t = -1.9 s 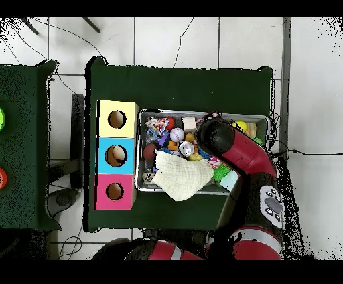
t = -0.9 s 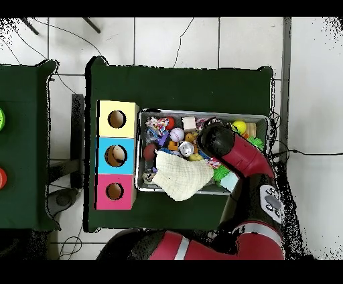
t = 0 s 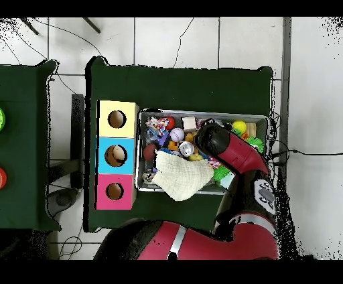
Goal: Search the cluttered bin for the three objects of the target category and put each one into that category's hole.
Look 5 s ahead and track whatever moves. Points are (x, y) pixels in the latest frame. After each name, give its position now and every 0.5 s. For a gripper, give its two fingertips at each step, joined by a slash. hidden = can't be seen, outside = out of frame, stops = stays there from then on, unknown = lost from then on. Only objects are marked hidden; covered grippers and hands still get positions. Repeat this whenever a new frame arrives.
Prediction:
blue wrapped candy: hidden hidden hidden hidden hidden hidden (195, 138) (194, 137) (186, 141) (174, 148) (150, 157)
gripper: (212, 126)/(218, 134) (215, 127)/(218, 131) (217, 125)/(218, 127) (216, 125)/(218, 127) (212, 130)/(214, 132) (208, 136)/(210, 138) (199, 139)/(201, 141) (194, 139)/(196, 141) (187, 141)/(189, 144) (177, 151)/(179, 153) (151, 161)/(154, 162)

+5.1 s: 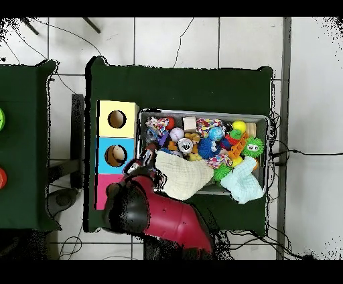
blue wrapped candy: (147, 158) (120, 163) (116, 164) (118, 163) (121, 162) (122, 159) (118, 156) (117, 153) (118, 153) hidden (118, 153)
gripper: (145, 162)/(148, 163) (116, 170)/(119, 171) (115, 170)/(117, 171) (120, 168)/(122, 169) (122, 166)/(125, 168) (125, 161)/(128, 163) (118, 160)/(120, 162) (119, 155)/(122, 157) (119, 152)/(128, 159) (128, 146)/(138, 153) (153, 137)/(161, 146)

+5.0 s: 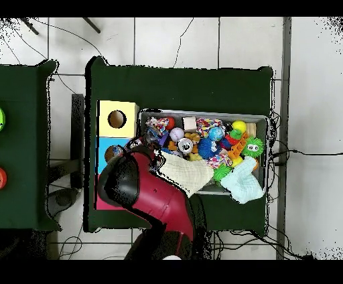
gripper: (152, 137)/(160, 146) (163, 136)/(171, 145) (160, 136)/(168, 144) (156, 137)/(165, 145) (158, 137)/(167, 145) (171, 142)/(180, 149) (183, 151)/(193, 156) (174, 157)/(184, 160) (163, 159)/(173, 160) (166, 162)/(168, 162) (167, 164)/(167, 164)

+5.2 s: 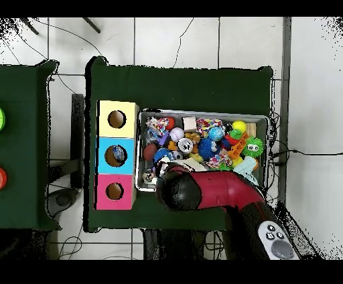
cream cloth: (181, 175) (181, 167) (194, 162) (204, 165) (214, 167) (223, 165) (231, 163) (244, 163) (259, 162) (266, 157) (258, 150)
blue snack packet: (162, 156) (166, 154) (183, 150) (193, 154) (203, 155) (211, 153) (218, 151) (231, 151) (247, 150) (252, 146) (239, 144)
gripper: (172, 166)/(172, 166) (187, 161)/(187, 161) (209, 161)/(209, 161) (218, 170)/(218, 170) (235, 171)/(235, 171) (243, 168)/(243, 168) (249, 167)/(249, 167) (264, 166)/(264, 166) (283, 162)/(283, 162) (290, 156)/(290, 156) (284, 150)/(293, 154)

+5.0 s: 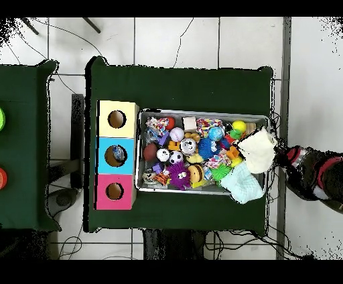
cream cloth: (258, 150) (251, 140) stops
gripper: (285, 150)/(292, 154) (288, 148)/(300, 153) (276, 145)/(290, 149) (241, 152)/(254, 154) (226, 161)/(237, 163) (219, 166)/(230, 167) (214, 170)/(225, 170) (205, 169)/(215, 170) (193, 173)/(203, 172) (192, 175)/(202, 175) (200, 175)/(210, 174)

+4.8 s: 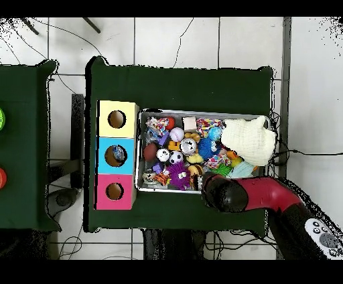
gripper: (197, 176)/(207, 175) (207, 171)/(218, 170) (215, 167)/(226, 166) (215, 166)/(225, 166) (216, 171)/(225, 171) (210, 169)/(220, 168) (193, 165)/(203, 163) (190, 164)/(200, 162) (197, 167)/(207, 165) (200, 167)/(210, 165) (203, 166)/(213, 165)

